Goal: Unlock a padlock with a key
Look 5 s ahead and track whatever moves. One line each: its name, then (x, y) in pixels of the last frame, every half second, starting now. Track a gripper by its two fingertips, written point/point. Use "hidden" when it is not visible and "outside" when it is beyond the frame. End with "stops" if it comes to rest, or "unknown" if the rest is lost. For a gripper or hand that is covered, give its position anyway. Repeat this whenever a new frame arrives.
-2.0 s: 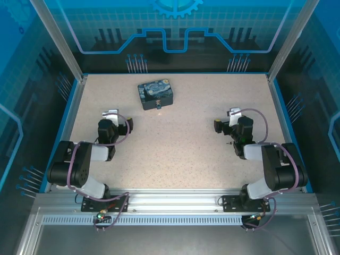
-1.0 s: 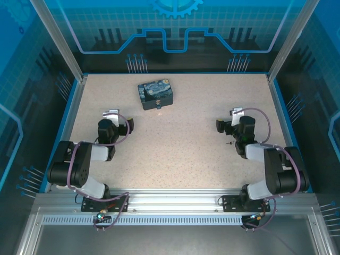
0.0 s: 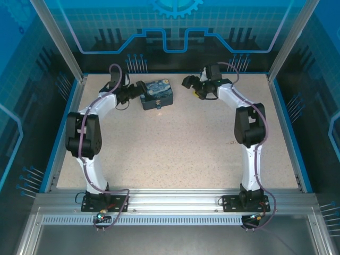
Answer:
blue Starry Night tin box: (156, 95) (156, 94) (159, 101) (165, 111) (171, 122) (173, 126) stops
small padlock: (159, 106) (158, 106) (161, 113) (166, 124) (171, 136) (173, 141) stops
small metal keys on a ring: (231, 143) hidden hidden hidden (231, 143) (231, 143) (231, 143) (230, 143) (230, 142) (219, 138) (203, 129)
robot's left gripper: (129, 94)/(144, 87) (139, 96)/(151, 87) (143, 100)/(155, 90) (150, 119)/(162, 110) (154, 128)/(167, 120) (147, 121)/(160, 112) (157, 128)/(171, 122) (157, 128)/(172, 122) (158, 128)/(173, 122) (160, 127)/(174, 120) (173, 119)/(182, 112)
robot's right gripper: (184, 84)/(194, 92) (165, 87)/(173, 94) (169, 93)/(176, 100) (176, 113)/(184, 121) (181, 124)/(193, 132) (225, 126)/(234, 134) (231, 140)/(236, 145) (233, 140)/(238, 144) (233, 140)/(235, 142) (231, 144)/(231, 144) (202, 125)/(202, 125)

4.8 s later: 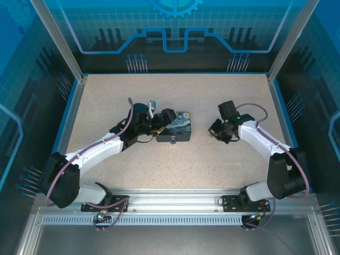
small metal keys on a ring: (211, 135) (190, 120) (190, 120) (190, 119) (191, 119) (191, 119) (190, 119) (190, 116) (188, 111) (186, 111) (186, 112)
robot's left gripper: (165, 124)/(176, 115) (181, 120)/(187, 114) (186, 121)/(190, 117) (188, 119)/(190, 117) (185, 122)/(188, 119) (186, 123)/(188, 121) (186, 123)/(190, 119) (182, 121)/(185, 113) (183, 123)/(184, 112) (184, 121)/(183, 108) (186, 118)/(185, 106)
robot's right gripper: (215, 134)/(215, 134) (194, 120)/(194, 120) (194, 120)/(194, 120) (194, 120)/(194, 120) (194, 119)/(194, 120) (195, 120)/(195, 120) (194, 120)/(194, 120) (194, 113)/(194, 113) (192, 103)/(192, 103) (190, 106)/(190, 106) (188, 105)/(188, 105)

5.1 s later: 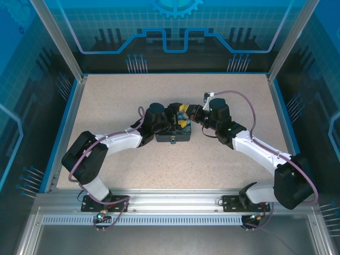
small metal keys on a ring: (185, 113) hidden hidden hidden hidden hidden (180, 105) (177, 102) (175, 102) stops
robot's left gripper: (186, 118)/(184, 106) (187, 114)/(186, 105) (187, 111)/(186, 107) (186, 110)/(186, 106) (187, 110)/(186, 108) (185, 105)/(185, 105) (183, 93)/(183, 93) (177, 84)/(177, 84) (172, 87)/(172, 87) (170, 90)/(170, 90) (169, 89)/(169, 89)
robot's right gripper: (188, 107)/(188, 107) (187, 110)/(187, 110) (187, 111)/(187, 111) (188, 109)/(188, 109) (189, 109)/(189, 109) (191, 108)/(198, 114) (200, 106)/(206, 114) (187, 99)/(189, 107) (182, 96)/(183, 101) (178, 96)/(179, 100) (176, 96)/(177, 99)

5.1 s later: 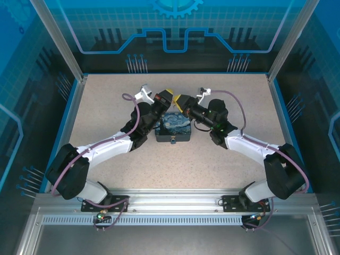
small metal keys on a ring: (174, 104) (174, 104) (180, 105) (184, 105) (181, 106) (180, 107) (180, 106) (180, 105) (178, 105) stops
robot's left gripper: (170, 90)/(170, 89) (170, 90)/(170, 90) (170, 90)/(170, 90) (162, 85)/(166, 80) (176, 93)/(178, 89) (181, 98)/(183, 95) (181, 96)/(181, 95) (179, 98)/(179, 98) (176, 97)/(176, 96) (174, 94)/(174, 94) (174, 93)/(174, 93)
robot's right gripper: (176, 96)/(176, 99) (175, 97)/(175, 98) (175, 98)/(175, 98) (186, 98)/(186, 99) (182, 100)/(182, 100) (181, 99)/(181, 99) (181, 99)/(181, 99) (183, 96)/(185, 103) (188, 99)/(189, 104) (179, 98)/(181, 103) (178, 95)/(179, 99)

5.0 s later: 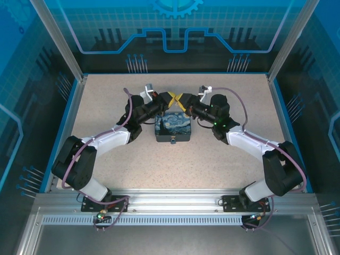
small metal keys on a ring: (176, 103) (176, 103) (175, 102) (175, 102) (176, 102) (180, 106) (184, 113) (184, 118) (183, 120) stops
robot's left gripper: (174, 93)/(174, 93) (174, 93)/(174, 93) (174, 93)/(174, 93) (173, 94)/(173, 94) (173, 94)/(173, 94) (161, 100)/(167, 90) (154, 133)/(168, 130) (160, 147)/(175, 149) (167, 142)/(182, 145) (170, 135)/(184, 138) (170, 134)/(185, 137)
robot's right gripper: (178, 95)/(179, 99) (178, 96)/(179, 98) (176, 98)/(177, 100) (176, 98)/(177, 100) (177, 98)/(177, 99) (186, 104)/(186, 104) (187, 111)/(187, 111) (187, 119)/(187, 119) stops

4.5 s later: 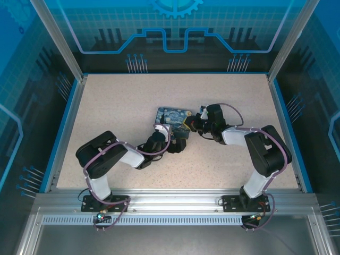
robot's left gripper: (170, 135)/(184, 138) (170, 134)/(185, 137) (166, 133)/(182, 136) (174, 133)/(187, 135) (175, 132)/(184, 132) (173, 135)/(181, 134) (172, 135)/(177, 134) stops

